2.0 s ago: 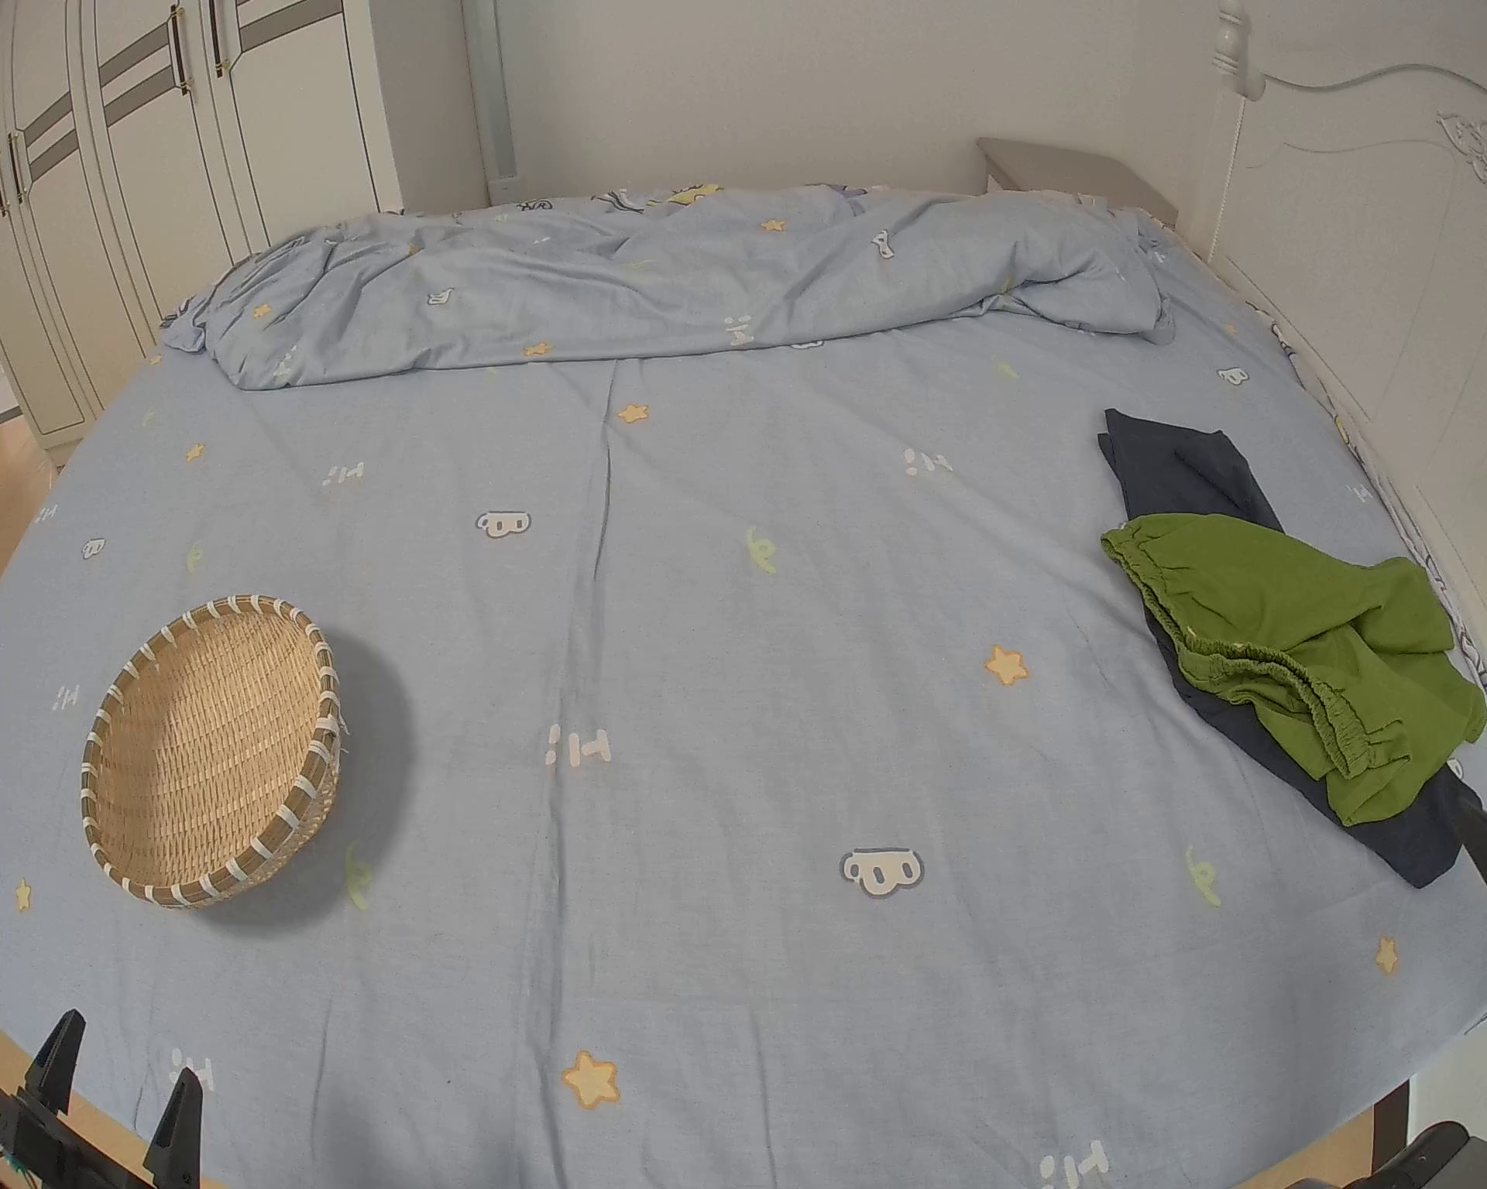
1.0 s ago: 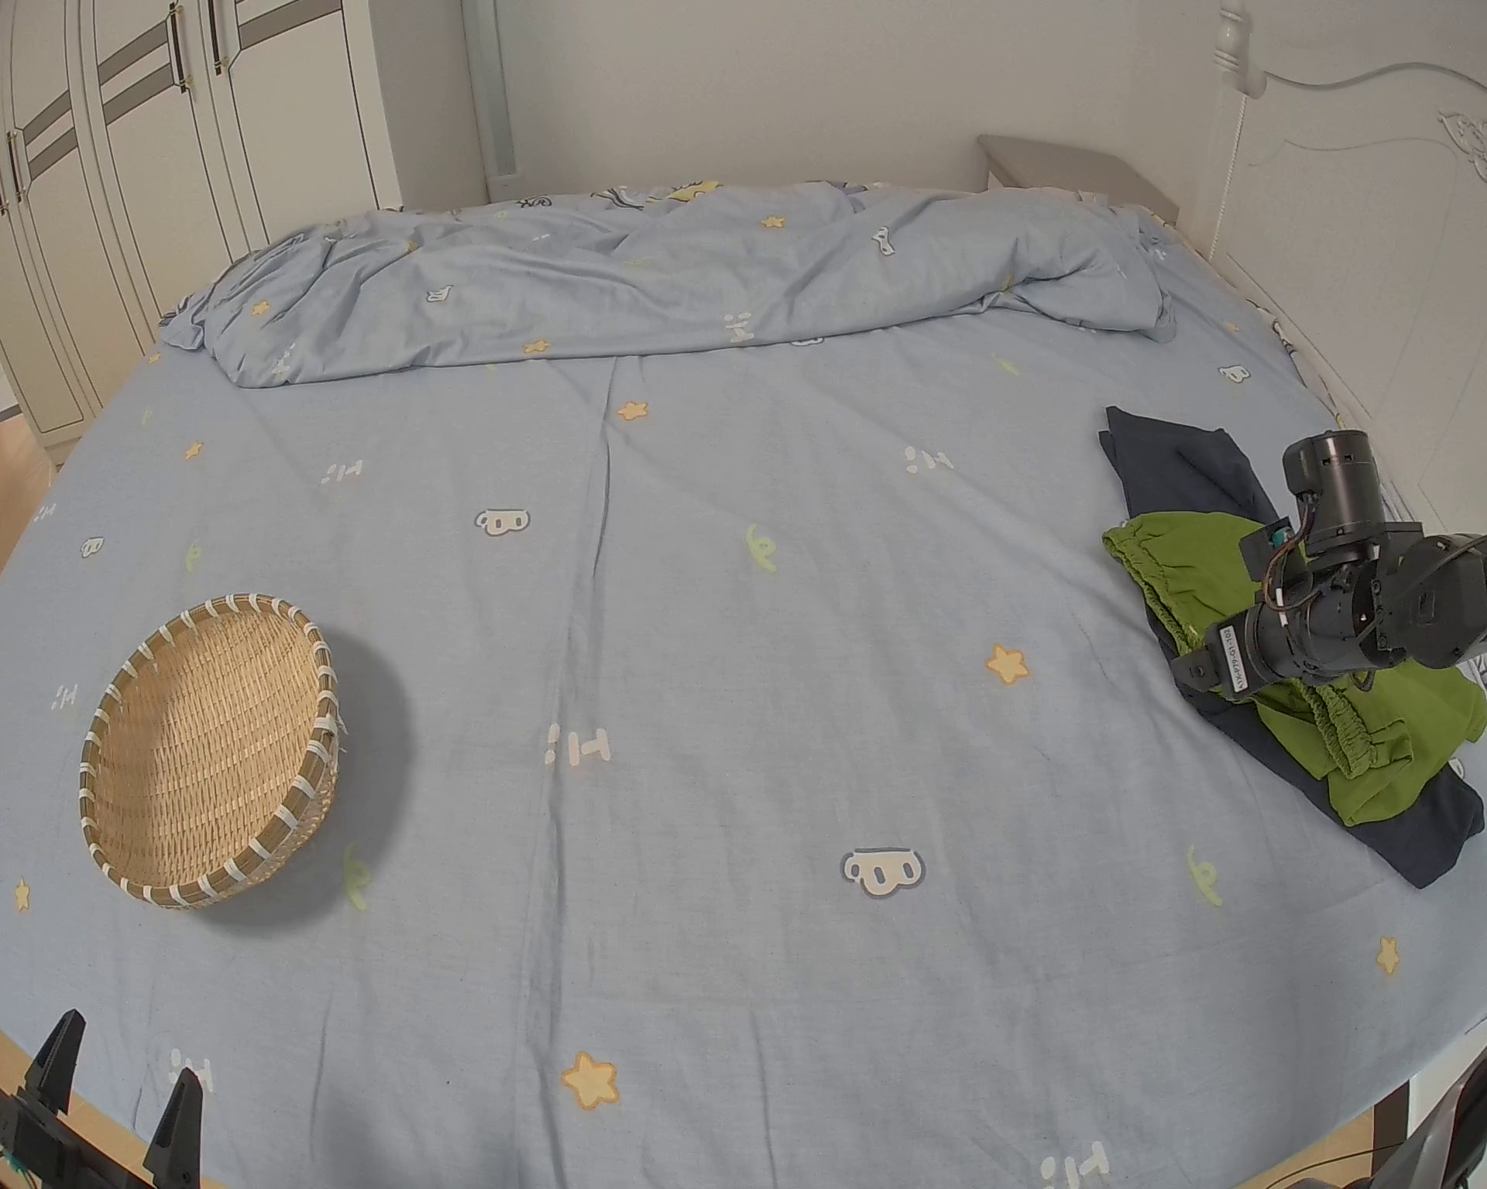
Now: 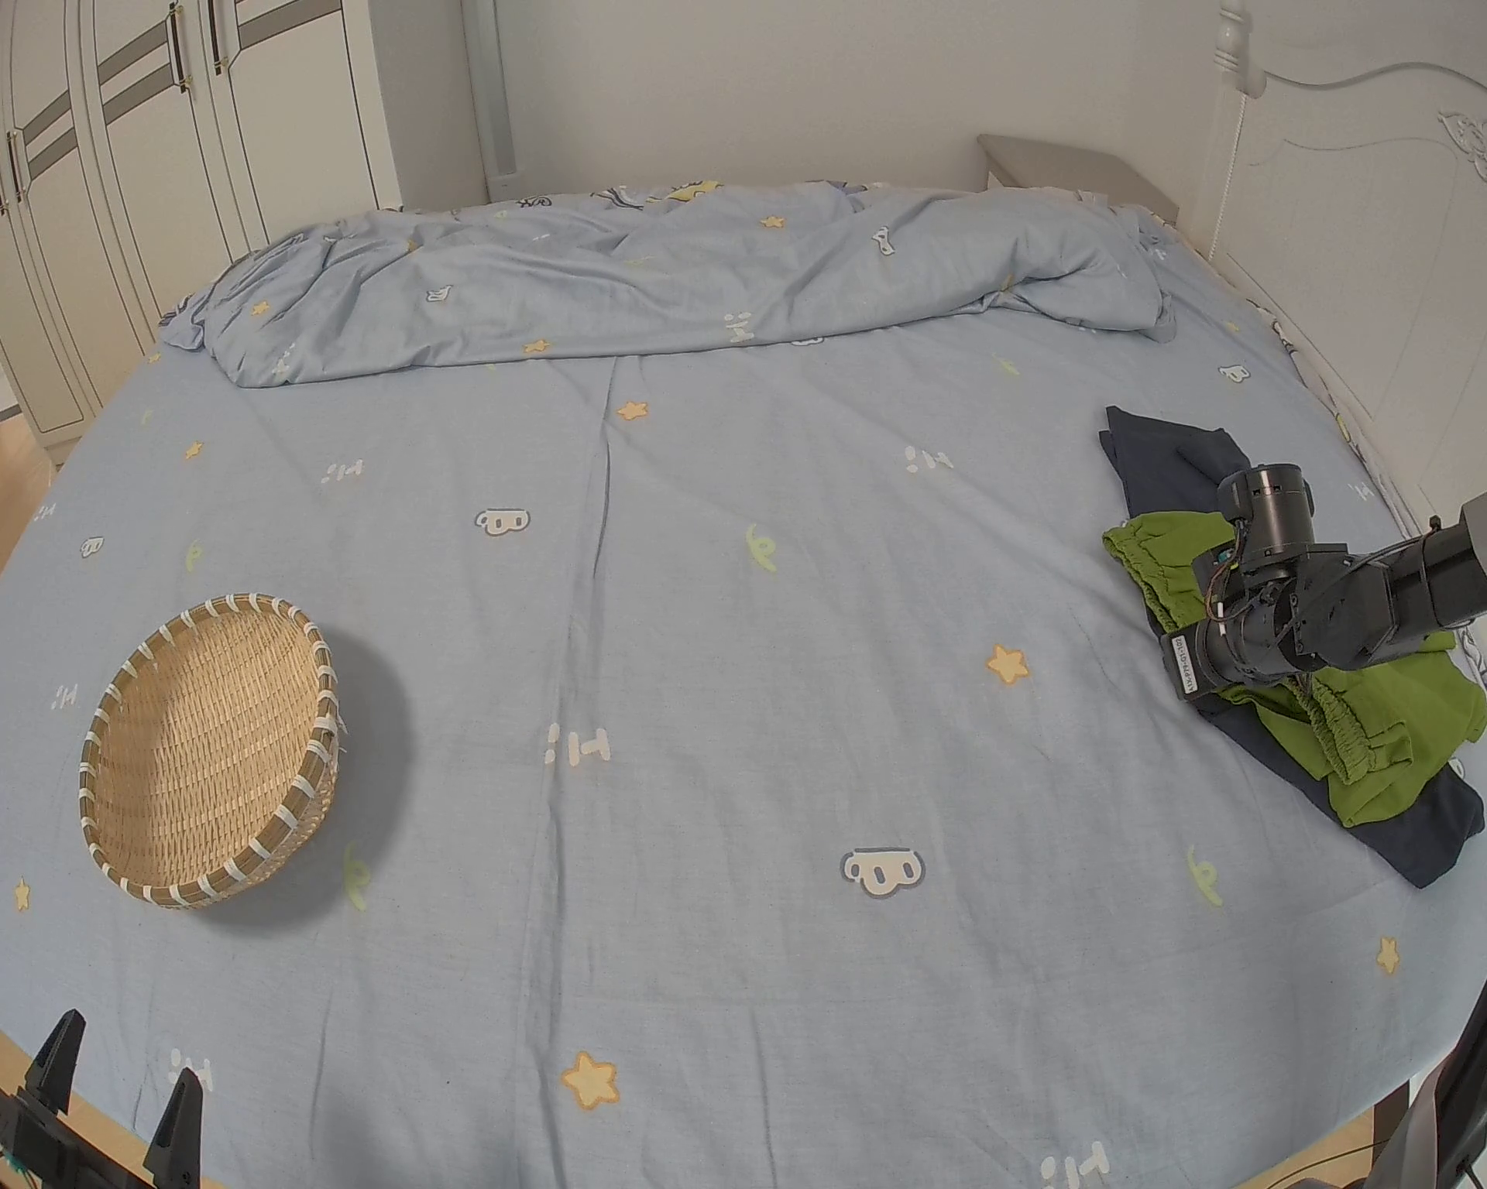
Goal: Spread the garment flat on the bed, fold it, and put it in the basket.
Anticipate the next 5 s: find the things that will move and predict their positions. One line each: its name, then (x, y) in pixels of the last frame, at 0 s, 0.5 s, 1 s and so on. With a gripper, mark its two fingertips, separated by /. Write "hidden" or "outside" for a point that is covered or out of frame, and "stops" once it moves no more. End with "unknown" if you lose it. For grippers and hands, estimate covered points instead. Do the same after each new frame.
green drawstring shorts: (1304, 648) (1295, 656) (1216, 714) (988, 801) (901, 841) (822, 875) stops
robot's left gripper: (78, 1007)/(185, 1064) (78, 1007)/(185, 1064) (78, 1007)/(185, 1064) (78, 1007)/(185, 1064) (78, 1007)/(185, 1064) (78, 1007)/(186, 1064) (77, 1006)/(186, 1065) outside/(27, 948) (244, 856)/(336, 872) (436, 999)/(537, 1039) (487, 957)/(590, 983)
robot's right gripper: (1170, 660)/(1215, 640) (1197, 640)/(1207, 637) (1037, 593)/(1050, 596) (685, 653)/(704, 655) (573, 639)/(594, 644) (507, 732)/(673, 750) (818, 670)/(947, 709) (946, 689)/(1059, 724) (1024, 709)/(1125, 739) (1090, 726)/(1183, 745) (1097, 736)/(1188, 752)

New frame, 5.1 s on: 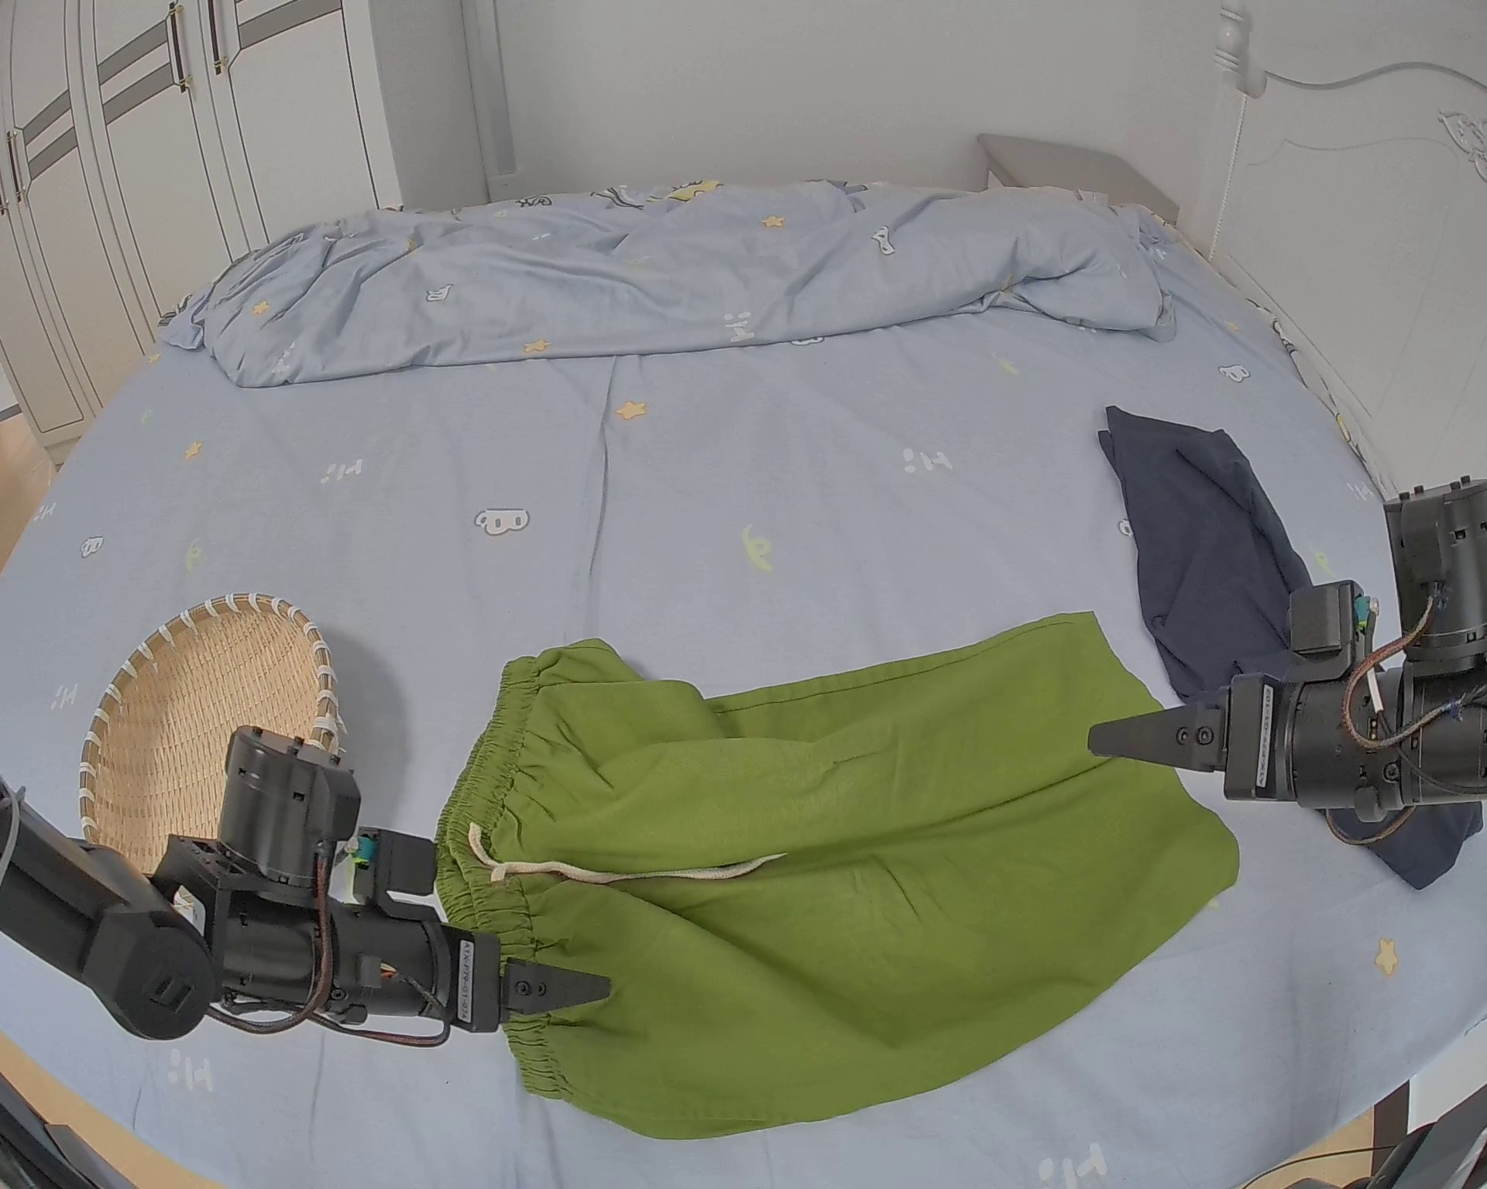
green drawstring shorts: (822, 875) (822, 882) (822, 889) (810, 890) (797, 891) (787, 889) (779, 884) (774, 880) (774, 880) (775, 883) (780, 890)
robot's left gripper: (501, 948)/(604, 974) (563, 982)/(672, 1014) (542, 1037)/(651, 1080) (582, 1059)/(592, 1063) (482, 1039)/(493, 1041) (380, 978)/(391, 977) (377, 965)/(387, 964) (376, 964)/(386, 963) (377, 963)/(387, 962) (372, 961)/(382, 960) (355, 970)/(365, 969)
robot's right gripper: (1096, 739)/(1187, 754) (1099, 738)/(1190, 753) (1097, 741)/(1188, 755) (1099, 739)/(1190, 754) (1121, 752)/(1210, 773) (1174, 842)/(1240, 860) (1154, 954)/(1202, 968) (1138, 959)/(1179, 980) (1134, 941)/(1172, 958) (1149, 931)/(1152, 933) (1215, 886)/(1218, 890)

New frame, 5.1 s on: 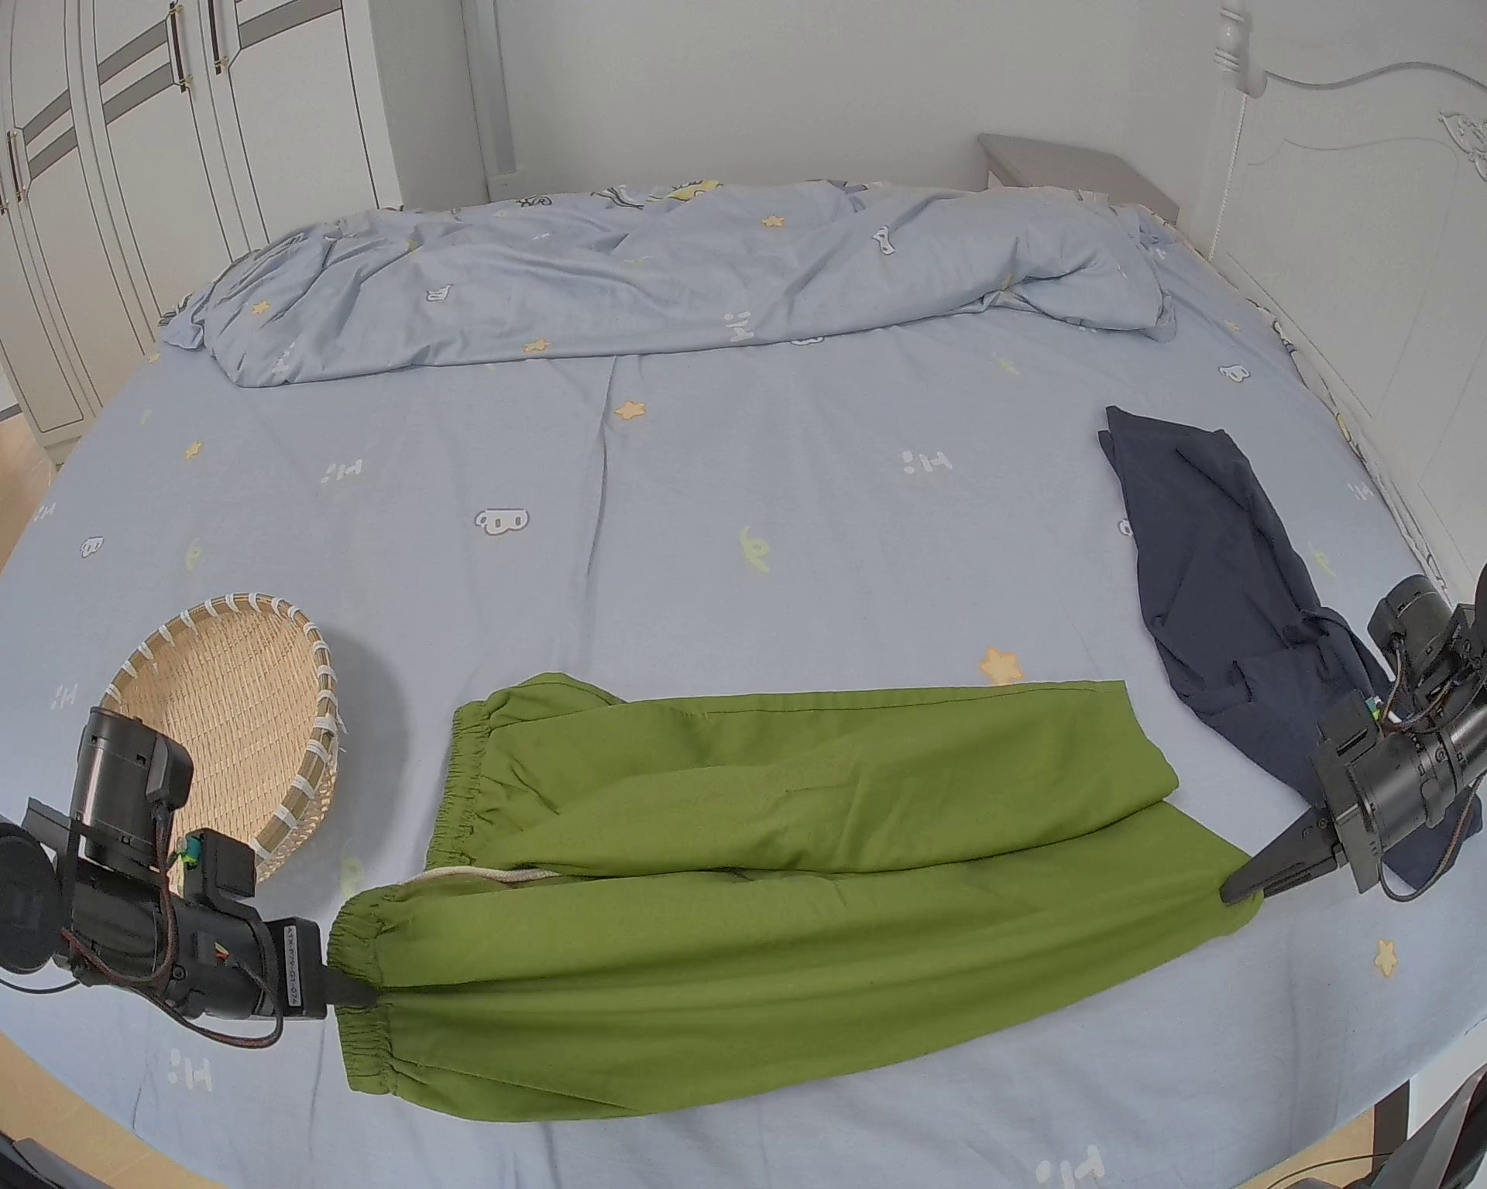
green drawstring shorts: (781, 892) (766, 921) (760, 926) (760, 922) stops
robot's left gripper: (353, 982)/(363, 981) (354, 1055)/(364, 1056) (366, 1041)/(376, 1042) (374, 1027)/(384, 1027) (358, 1033)/(401, 1035) (286, 971)/(383, 972) (258, 710)/(351, 679) (413, 704)/(504, 661) (437, 727)/(527, 690) (474, 719)/(496, 710) (457, 668)/(465, 665)
robot's right gripper: (1230, 895)/(1233, 898) (1189, 989)/(1193, 990) (1150, 992)/(1154, 993) (1145, 986)/(1149, 987) (1132, 993)/(1155, 996) (1137, 950)/(1192, 960) (1157, 693)/(1208, 721) (1127, 685)/(1183, 716) (1120, 699)/(1176, 728) stops

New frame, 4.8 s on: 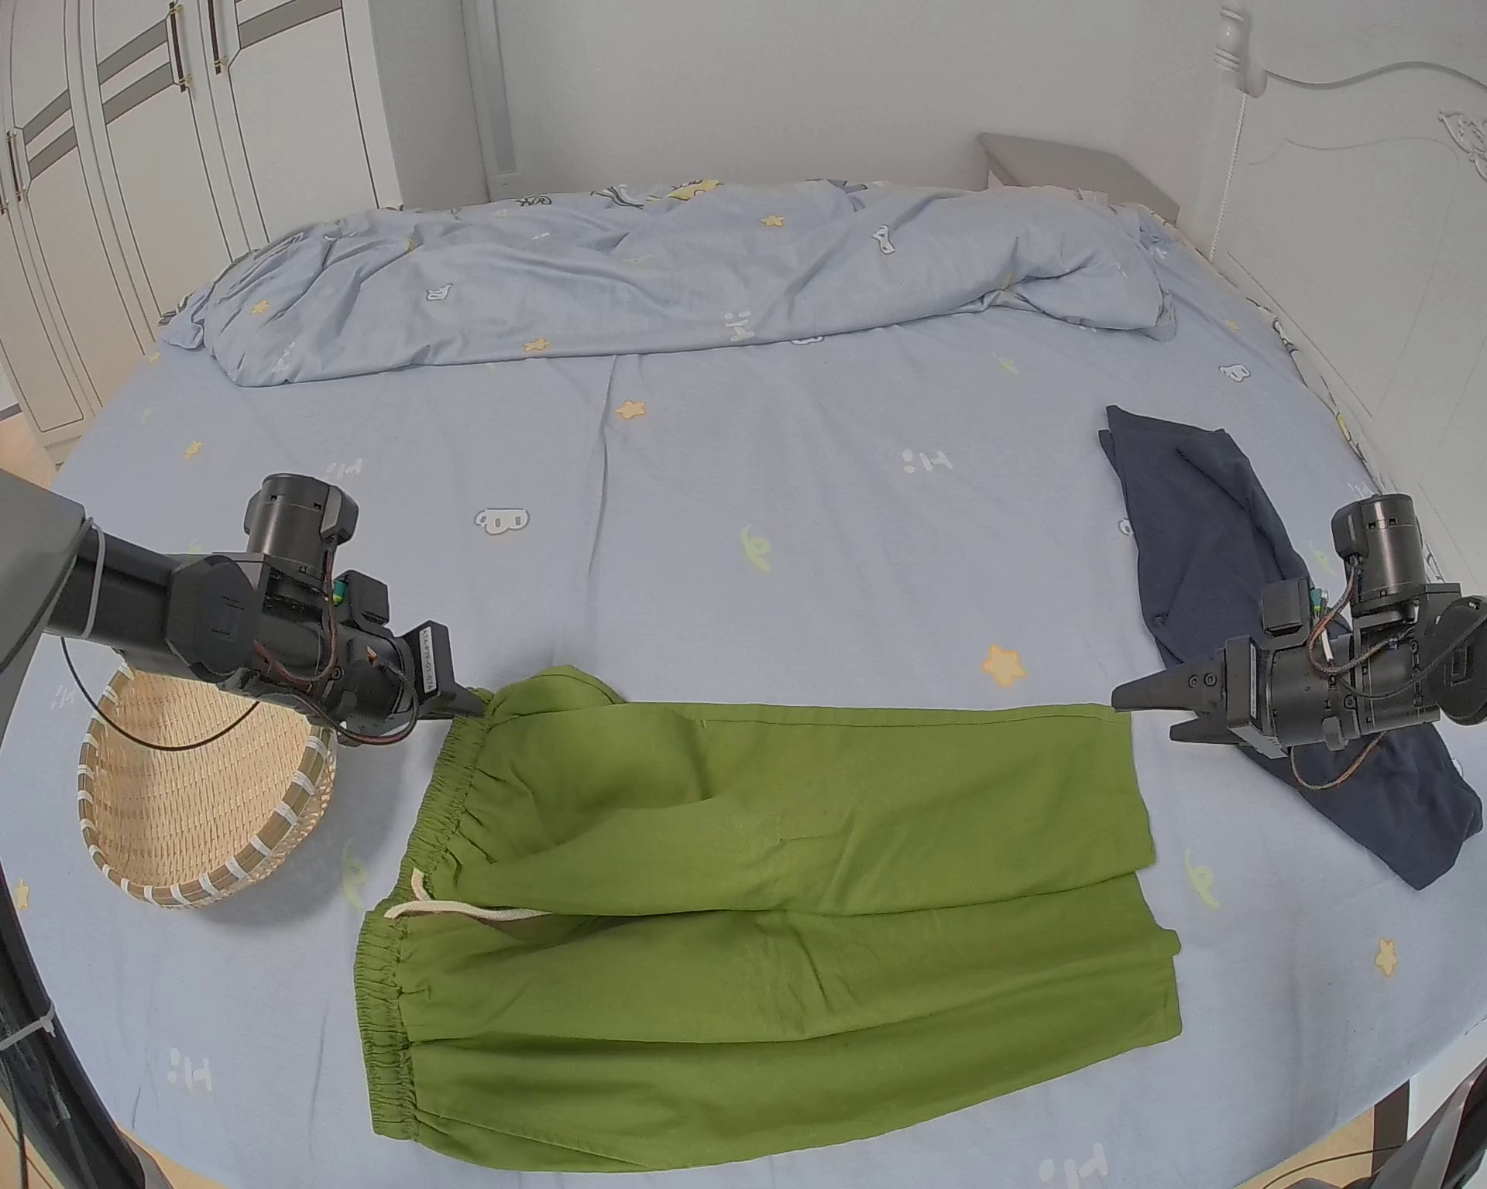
green drawstring shorts: (762, 922) (746, 903) (738, 890) (732, 875) (730, 873) (730, 873) (730, 873) (730, 873) (732, 869) (745, 847) (752, 835)
robot's left gripper: (473, 700)/(481, 697) (427, 635)/(434, 632) (400, 603)/(407, 599) (375, 573)/(383, 569) (372, 569)/(380, 564) (373, 568)/(380, 563) (373, 567)/(380, 563) (373, 568)/(381, 564) (363, 570)/(370, 566) (351, 572)/(358, 568) (350, 573)/(357, 569)
robot's right gripper: (1118, 701)/(1175, 731) (1118, 690)/(1175, 721) (1093, 663)/(1148, 695) (1075, 656)/(1130, 686) (1067, 660)/(1123, 690) (1054, 663)/(1111, 689) (1047, 675)/(1104, 701) (1074, 691)/(1078, 693) (1091, 671)/(1095, 673) (1117, 549)/(1122, 550) (1211, 539)/(1215, 541)

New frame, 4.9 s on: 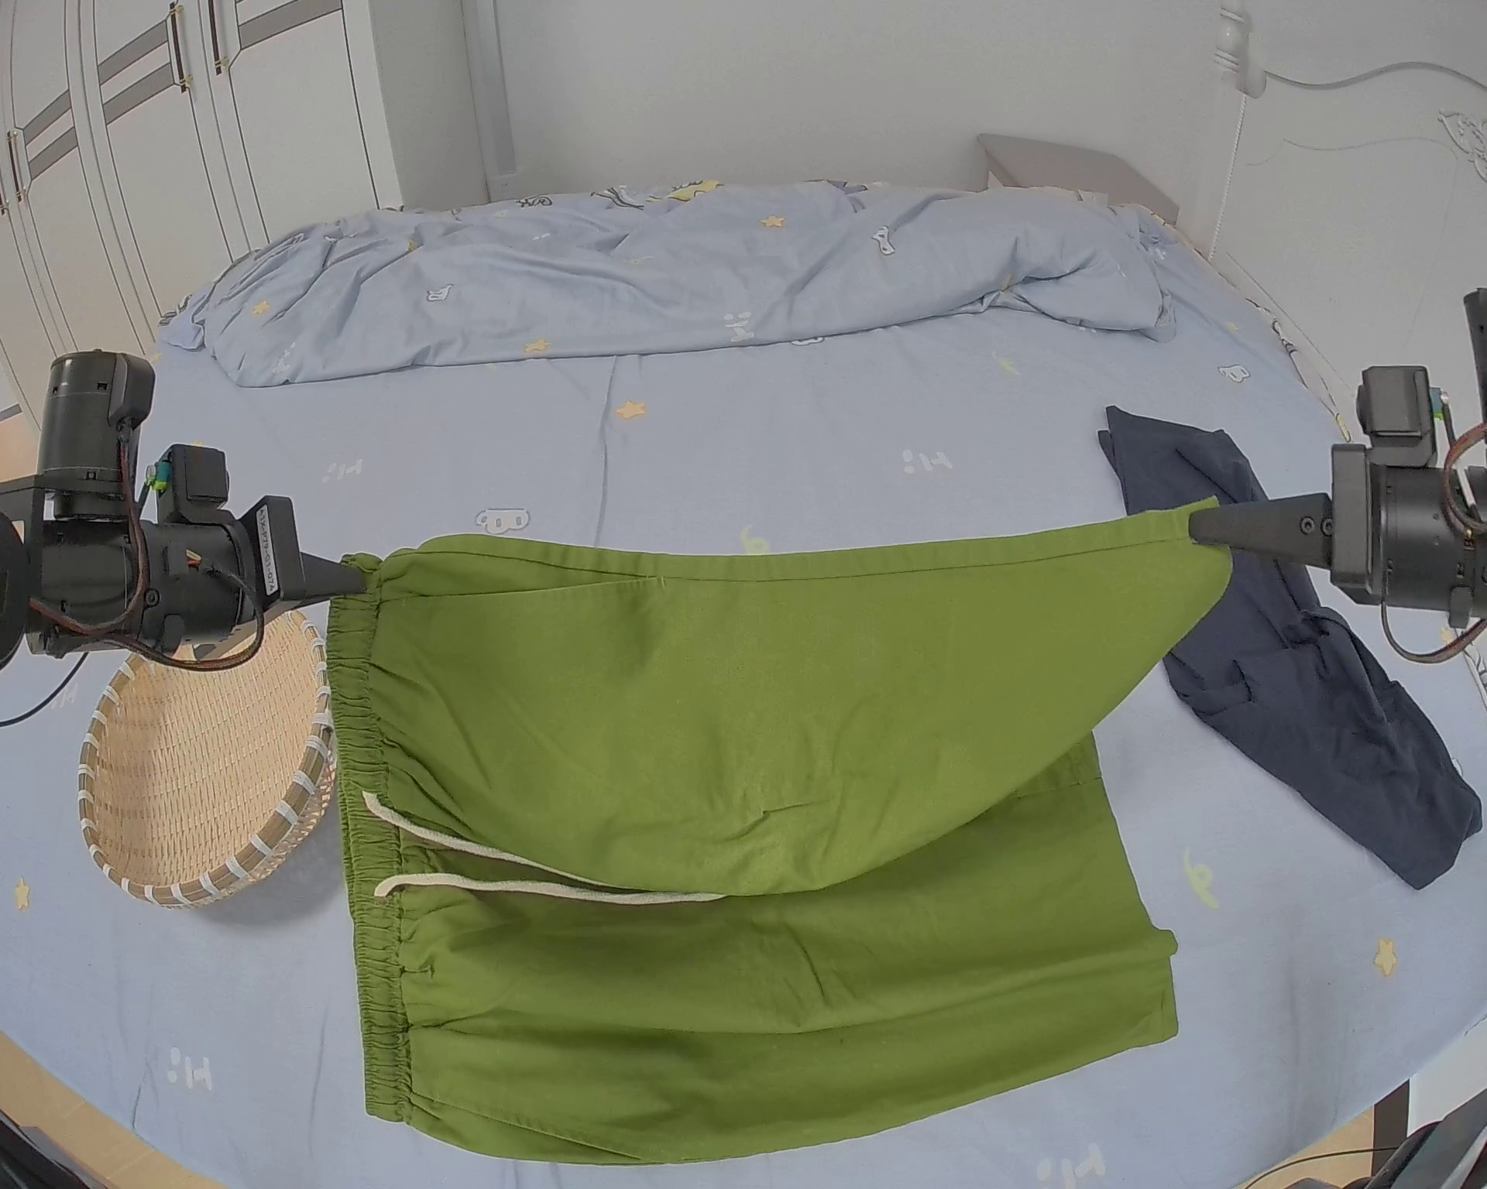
green drawstring shorts: (753, 836) (749, 829) (751, 813) (755, 790) (753, 791) (754, 793) (757, 811) stops
robot's left gripper: (351, 573)/(358, 569) (346, 570)/(353, 566) (354, 547)/(362, 543) (365, 564)/(372, 560) (359, 553)/(366, 550) (367, 554)/(373, 551) (349, 557)/(433, 521) (344, 549)/(431, 511) (343, 703)/(439, 676) stops
robot's right gripper: (1197, 527)/(1201, 530) (1191, 509)/(1195, 511) (1071, 419)/(1077, 421) (1030, 382)/(1036, 383) (1008, 433)/(1014, 433) (1009, 432)/(1015, 432) (961, 438)/(1049, 445) (1009, 480)/(1094, 507) (1075, 710)/(1148, 737) (1073, 757)/(1141, 777) (1043, 750)/(1111, 765)

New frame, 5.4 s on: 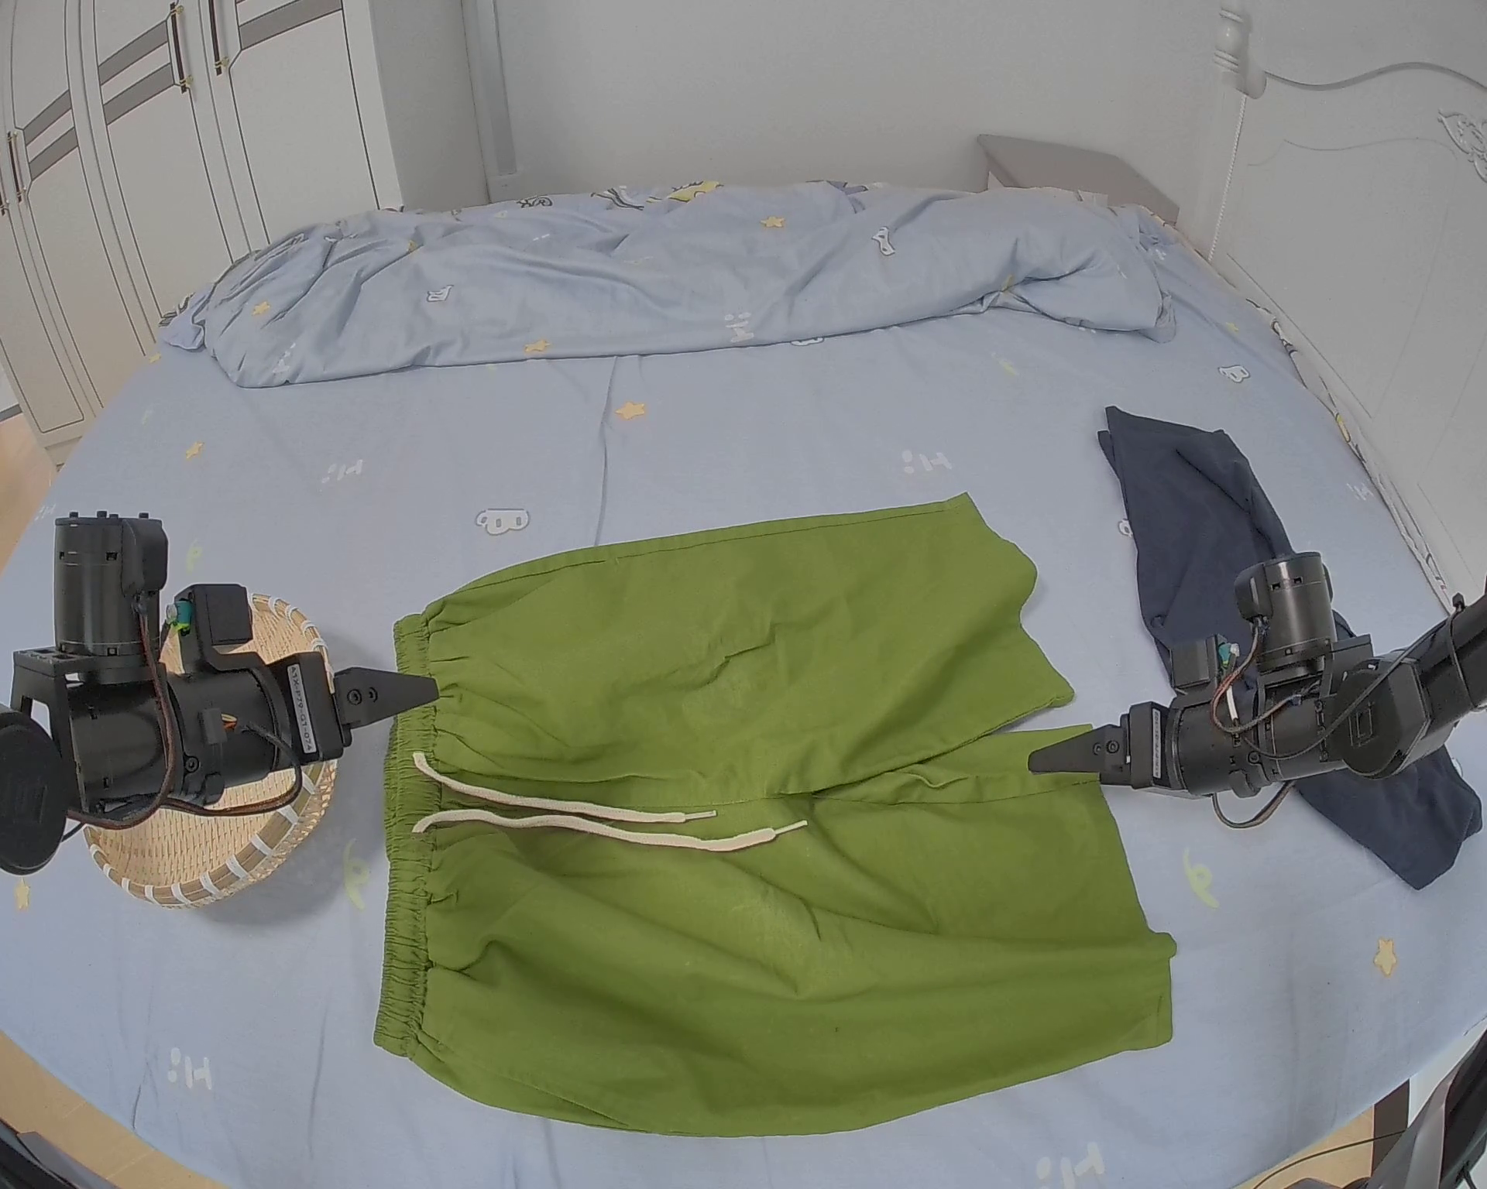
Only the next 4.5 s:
robot's left gripper: (333, 701)/(430, 677) (328, 701)/(425, 675) (326, 699)/(423, 674) (325, 696)/(422, 670) (319, 696)/(415, 670) (314, 700)/(409, 674) (347, 908)/(439, 902) (362, 1021)/(434, 1012) (394, 1021)/(464, 1008) (413, 1011)/(481, 995)
robot's right gripper: (1034, 763)/(1103, 776) (1032, 769)/(1101, 782) (1070, 776)/(1074, 777) (1070, 726)/(1074, 727) (1069, 709)/(1074, 711) (1049, 695)/(1114, 720) (1103, 707)/(1162, 745) (1116, 739)/(1170, 780) (1117, 735)/(1170, 773) (1121, 729)/(1174, 767)

